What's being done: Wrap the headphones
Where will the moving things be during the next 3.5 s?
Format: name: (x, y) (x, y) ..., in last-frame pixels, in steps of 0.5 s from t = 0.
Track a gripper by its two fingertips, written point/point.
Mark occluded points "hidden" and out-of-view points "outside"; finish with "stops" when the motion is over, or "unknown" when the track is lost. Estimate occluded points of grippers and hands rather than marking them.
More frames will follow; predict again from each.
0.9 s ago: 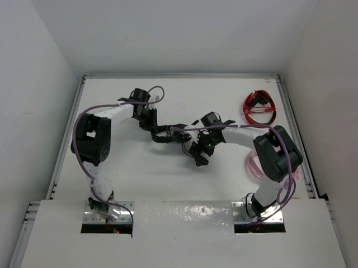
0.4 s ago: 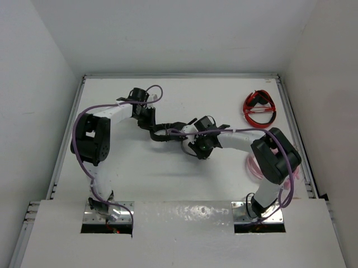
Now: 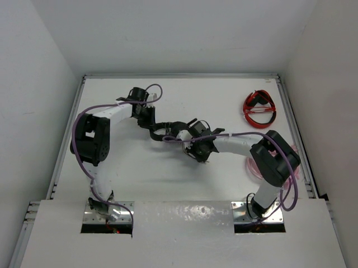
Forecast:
black headphones with cable: (172, 131) (181, 131) (180, 135) (182, 136) (192, 144) stops
robot's left gripper: (155, 129)/(156, 129) (164, 127)/(165, 127) (162, 126)/(163, 127) (163, 128)/(163, 128) (175, 132)/(176, 133) (163, 121)/(177, 129) (96, 111)/(115, 111) (94, 122)/(113, 120)
robot's right gripper: (200, 159)/(200, 159) (182, 156)/(182, 156) (188, 164)/(193, 156) (193, 166)/(201, 156) (200, 145)/(214, 134) (214, 134)/(234, 127) (236, 129)/(256, 132) (238, 135)/(258, 139)

